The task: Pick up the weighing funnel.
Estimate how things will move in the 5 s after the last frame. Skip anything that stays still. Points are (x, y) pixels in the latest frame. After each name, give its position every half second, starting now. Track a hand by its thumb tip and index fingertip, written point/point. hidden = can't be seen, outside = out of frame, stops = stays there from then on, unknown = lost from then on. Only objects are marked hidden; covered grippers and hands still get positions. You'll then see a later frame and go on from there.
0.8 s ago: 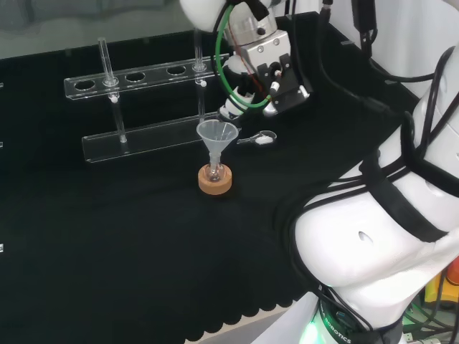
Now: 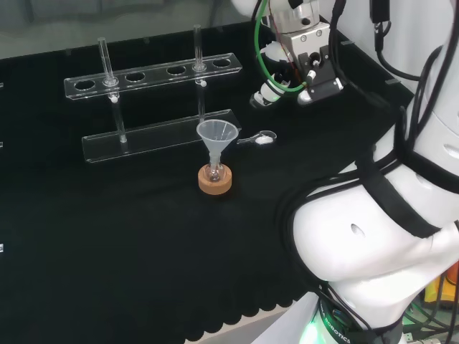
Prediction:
five-fingered robot hand: (255, 102)/(259, 68) (260, 111)/(262, 78) (265, 119)/(265, 88) (268, 127)/(267, 97) (265, 132)/(264, 103) (262, 137)/(260, 109) (261, 140)/(258, 114) (261, 142)/(258, 117) (263, 144)/(260, 122) (263, 145)/(260, 124) (263, 146)/(260, 126)

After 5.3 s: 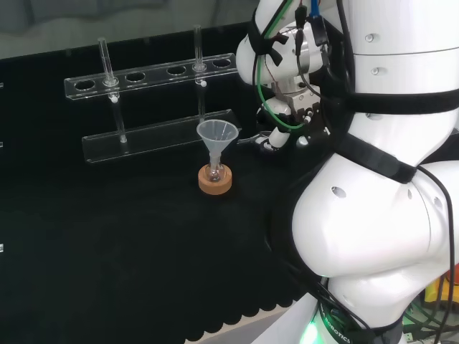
glass weighing funnel with white powder: (258, 138) (258, 139) (258, 139) (258, 140) (258, 140) (258, 140) (260, 134) (264, 124) (271, 110) (275, 102) (271, 100)
five-fingered robot hand: (263, 147)/(260, 127) (263, 147)/(261, 128) (263, 148)/(261, 129) (263, 149)/(261, 130) (263, 149)/(261, 131) (263, 150)/(262, 132) (266, 144)/(265, 126) (272, 133)/(270, 116) (278, 119)/(277, 102) (283, 112)/(282, 95) (281, 110)/(279, 92)

